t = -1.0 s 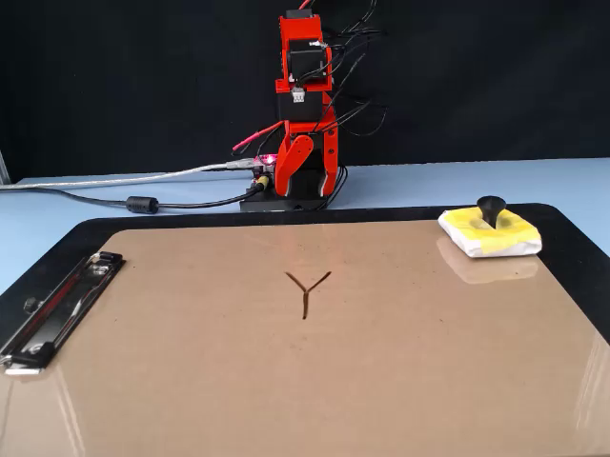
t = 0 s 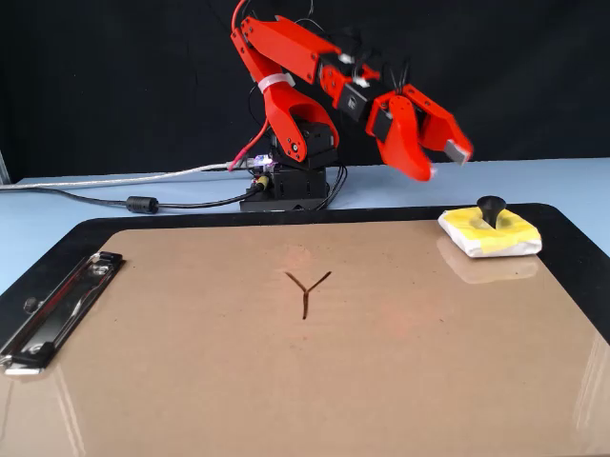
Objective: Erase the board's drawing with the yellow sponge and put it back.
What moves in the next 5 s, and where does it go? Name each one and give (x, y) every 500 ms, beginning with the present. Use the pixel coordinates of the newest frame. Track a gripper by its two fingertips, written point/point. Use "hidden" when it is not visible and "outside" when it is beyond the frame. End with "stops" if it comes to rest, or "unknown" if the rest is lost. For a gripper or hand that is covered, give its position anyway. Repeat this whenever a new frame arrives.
yellow sponge with black knob: (490, 230) (490, 230) (491, 232) (489, 229) (353, 205) (305, 230) (291, 305) (303, 255) (298, 267) (321, 259) (332, 275)
red robot gripper: (429, 178)/(467, 160) (478, 218)/(505, 195) (490, 233)/(514, 212) (510, 230)/(522, 217) (348, 214)/(369, 208) (292, 238)/(309, 235) (275, 310)/(296, 310) (289, 259)/(307, 259) (285, 267)/(303, 267) (313, 261)/(331, 260) (324, 278)/(343, 276)

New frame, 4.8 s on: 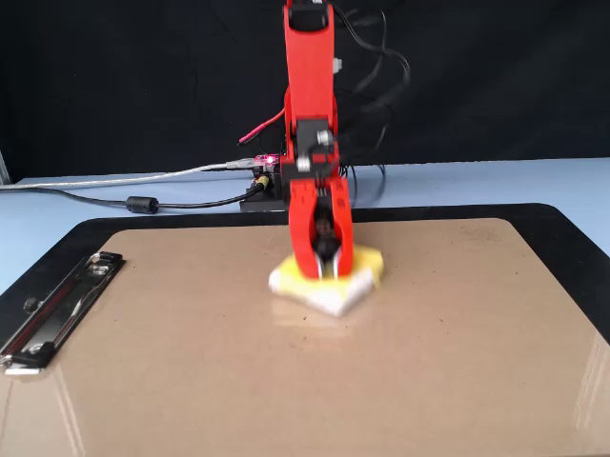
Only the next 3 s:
yellow sponge with black knob: (327, 277) (337, 273) (451, 225) (495, 219) (494, 228) stops
red robot gripper: (318, 278)/(337, 277) (331, 277)/(350, 275) (464, 228)/(480, 218) (514, 220)/(531, 204) (461, 185)/(496, 165) (351, 178)/(397, 168) (275, 199)/(320, 199)

